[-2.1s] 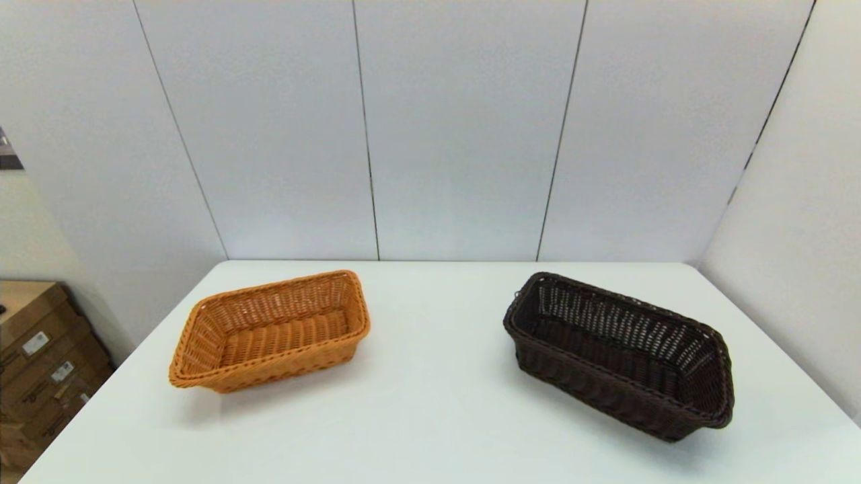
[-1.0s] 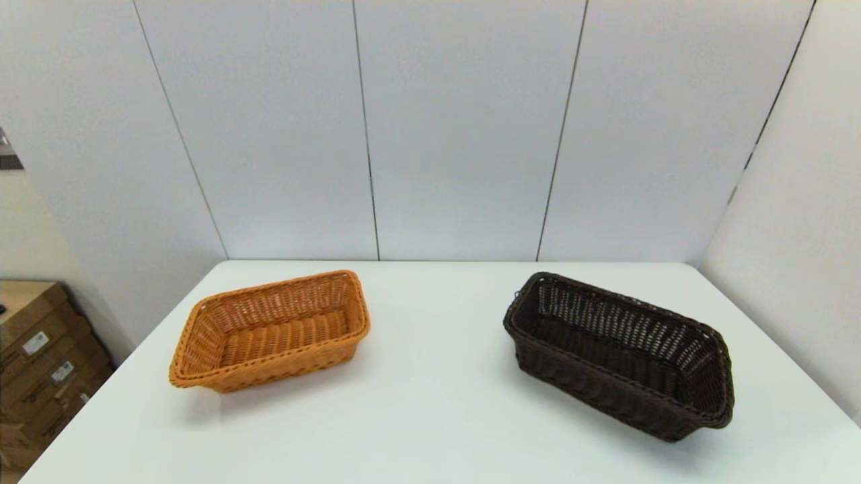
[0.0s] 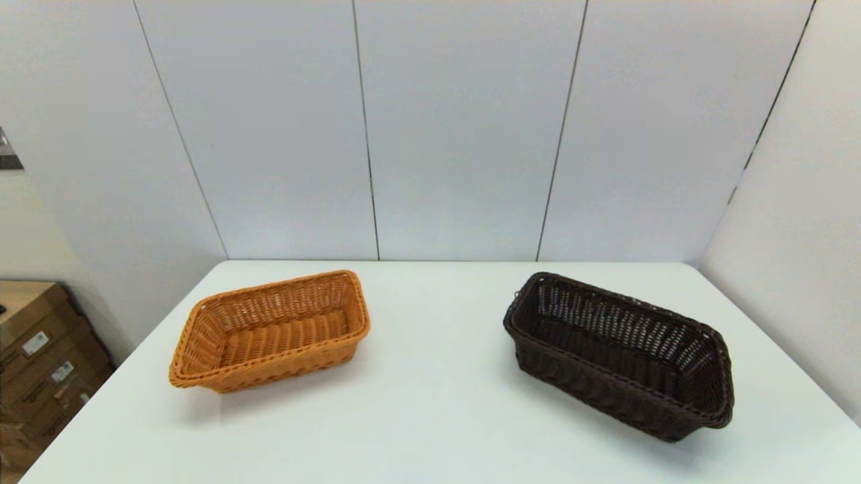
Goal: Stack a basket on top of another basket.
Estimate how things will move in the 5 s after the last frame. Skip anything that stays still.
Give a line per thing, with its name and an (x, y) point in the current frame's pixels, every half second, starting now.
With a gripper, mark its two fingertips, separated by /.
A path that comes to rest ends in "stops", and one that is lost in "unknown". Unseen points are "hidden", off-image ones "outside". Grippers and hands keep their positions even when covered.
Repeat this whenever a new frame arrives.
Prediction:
orange wicker basket: (272, 332) (272, 332) (272, 332) (272, 332) (272, 332) (272, 332) (272, 332) (274, 330) (279, 324) (286, 316) (308, 332)
robot's left gripper: outside (4, 361)/(104, 363) (103, 346)/(189, 334) (119, 348)/(199, 326) (138, 350)/(209, 330) (167, 359)/(231, 339) (177, 369)/(233, 351) (203, 362)/(218, 357) (202, 361)/(215, 356) (219, 331)/(226, 326) (235, 337)/(242, 333)

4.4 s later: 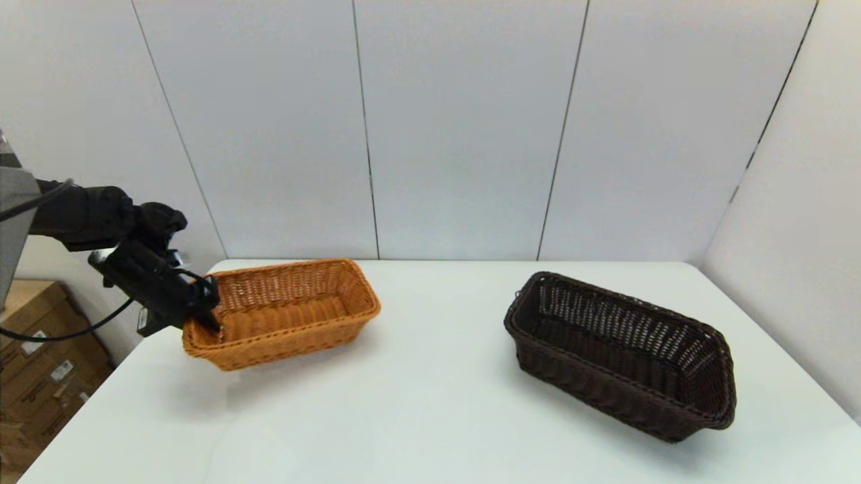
orange wicker basket: (281, 313) (303, 329) (325, 345) (375, 354) (406, 361) (411, 367) (404, 369) (393, 369) (398, 370) (407, 373) (410, 372)
robot's left gripper: (213, 335)/(221, 331) (233, 334)/(239, 329) (259, 349)/(265, 347) (309, 353)/(315, 351) (333, 361)/(340, 359) (333, 371)/(339, 369) (329, 375)/(336, 373) (310, 374)/(317, 373) (325, 375)/(332, 373) (330, 377)/(336, 375) (332, 375)/(339, 373)

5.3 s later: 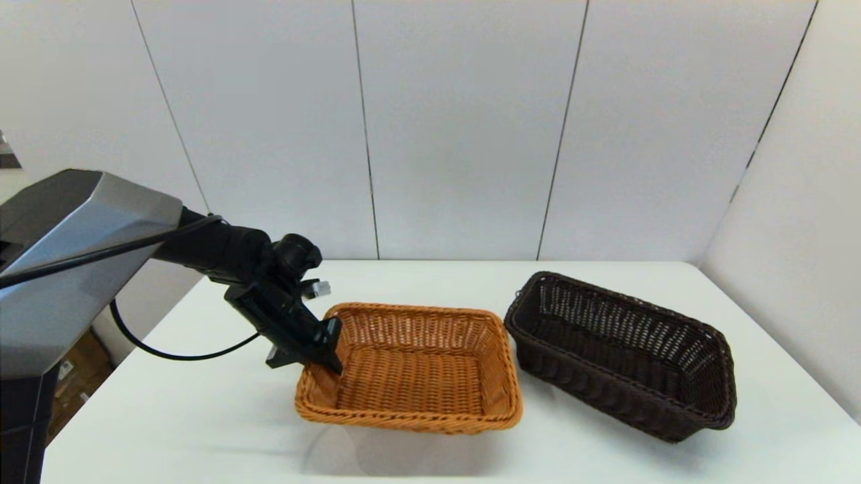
robot's left gripper: (333, 375)/(340, 374) (336, 376)/(343, 375) (327, 379)/(353, 372) (305, 355)/(347, 340) (192, 318)/(254, 315) outside outside outside outside outside outside

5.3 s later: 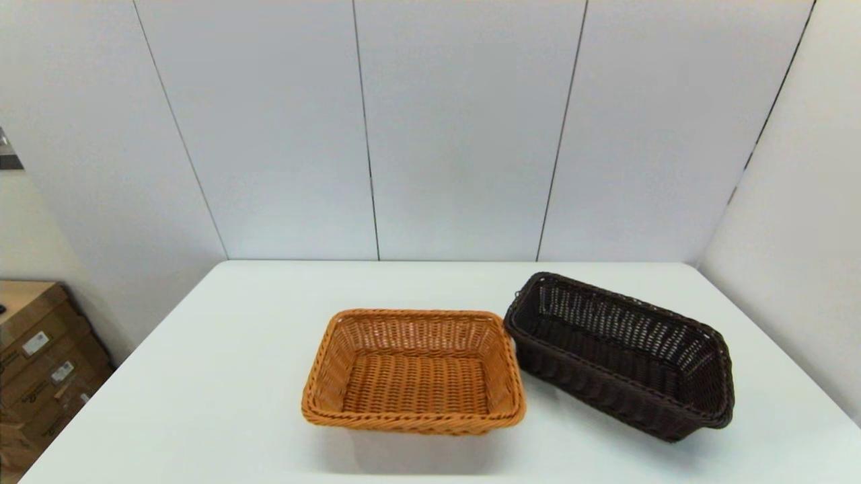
robot's right gripper: outside outside outside (755, 322)/(838, 317) (694, 351)/(772, 369) (664, 345)/(738, 369) (673, 348)/(746, 372) (666, 370)/(738, 394) (671, 384)/(732, 404) (696, 391)/(709, 395) (702, 373)/(715, 378)

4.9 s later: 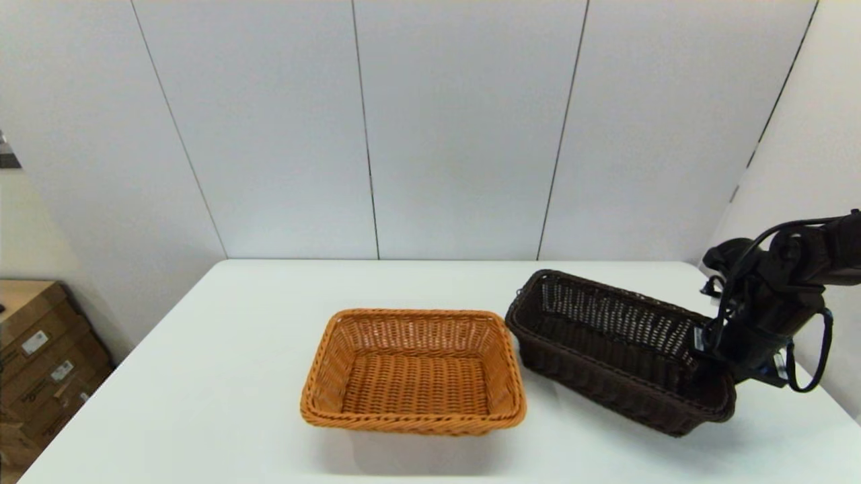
dark brown wicker basket: (623, 352) (646, 323) (649, 301) (651, 280) (564, 323) (488, 322) (446, 313) (436, 314) (428, 316) (418, 320) (408, 324)
robot's right gripper: (700, 384)/(713, 388) (720, 333)/(731, 339) (738, 289)/(748, 296) (715, 289)/(722, 297) (637, 319)/(645, 323) (559, 302)/(568, 306) (526, 309)/(535, 312) (517, 310)/(526, 313) (503, 316)/(513, 320) (486, 322)/(496, 325) (488, 320)/(497, 324)

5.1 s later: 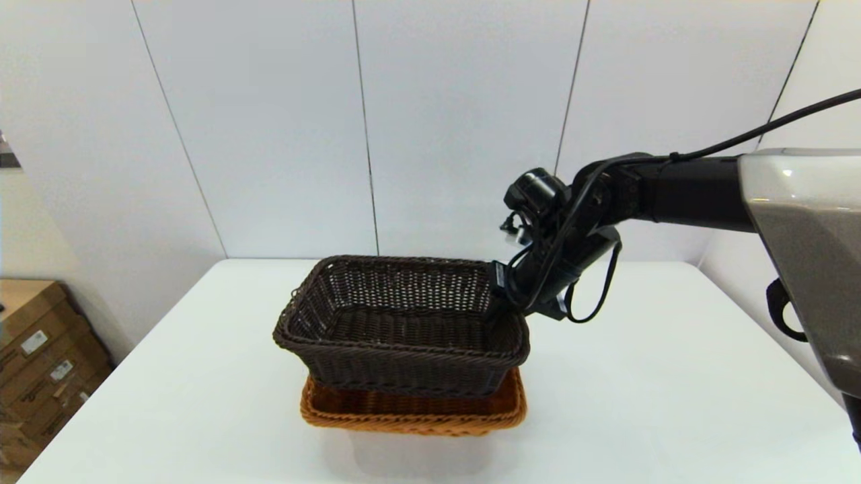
dark brown wicker basket: (405, 325) (409, 328) (409, 335) (410, 332) (411, 329) (412, 327) (412, 328) (411, 338) (410, 346) stops
robot's right gripper: (489, 321)/(498, 324) (491, 321)/(500, 325) (491, 327)/(500, 330) (492, 329)/(501, 332) (492, 326)/(501, 329) (492, 320)/(501, 323) (490, 320)/(506, 325) (484, 309)/(522, 323) (558, 240)/(608, 257) (766, 324)/(829, 324) outside

